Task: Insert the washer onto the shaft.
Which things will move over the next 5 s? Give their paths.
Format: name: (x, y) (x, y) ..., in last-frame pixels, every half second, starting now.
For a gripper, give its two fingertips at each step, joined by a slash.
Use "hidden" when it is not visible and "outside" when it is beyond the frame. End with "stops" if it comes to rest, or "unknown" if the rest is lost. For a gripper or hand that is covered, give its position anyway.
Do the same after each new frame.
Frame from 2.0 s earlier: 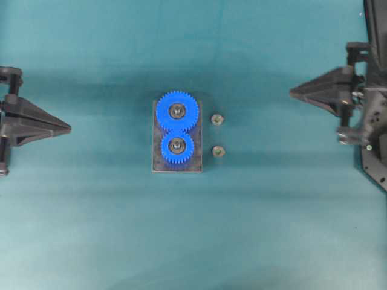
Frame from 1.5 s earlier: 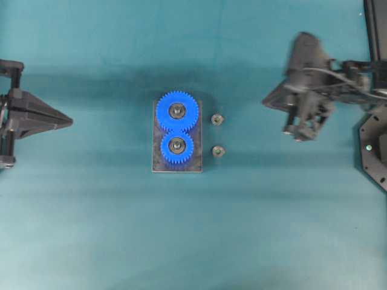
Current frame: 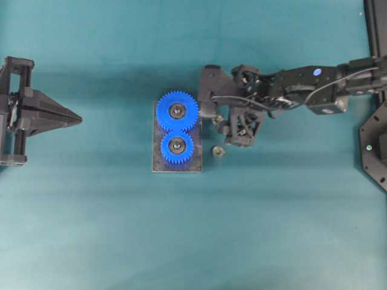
small metal washer: (217, 120) (217, 120) (217, 120) (217, 121) (212, 116) (196, 112) (178, 110) stops
robot's right gripper: (216, 131)/(219, 103) (213, 135)/(216, 108) (219, 133)/(221, 112) (222, 129)/(223, 118) (217, 119)/(219, 107) (194, 115)/(195, 102) (182, 116)/(184, 103) (178, 116)/(180, 104) (177, 116)/(179, 103) (178, 115)/(179, 103) (177, 118)/(181, 96)

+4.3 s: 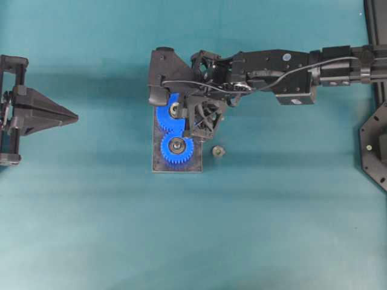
small metal washer: (218, 151) (218, 151) (218, 151) (218, 151) hidden (218, 151) (218, 151) (218, 150) (197, 148) (176, 147) (176, 146)
robot's right gripper: (178, 116)/(180, 103) (178, 115)/(180, 103) (176, 115)/(181, 87) (212, 131)/(214, 101) (223, 166)/(224, 139) (219, 167)/(220, 142) (216, 162)/(217, 144) (219, 151)/(220, 139) (195, 147)/(196, 134) (175, 148)/(175, 135) (175, 152)/(176, 139)

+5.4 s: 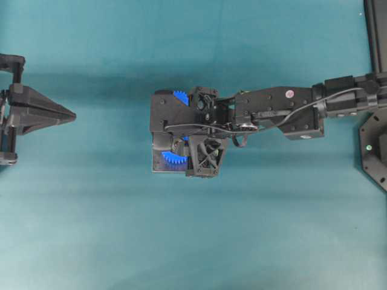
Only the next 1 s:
robot's right gripper: (175, 151)/(176, 139) (175, 153)/(176, 134) (175, 157)/(177, 123)

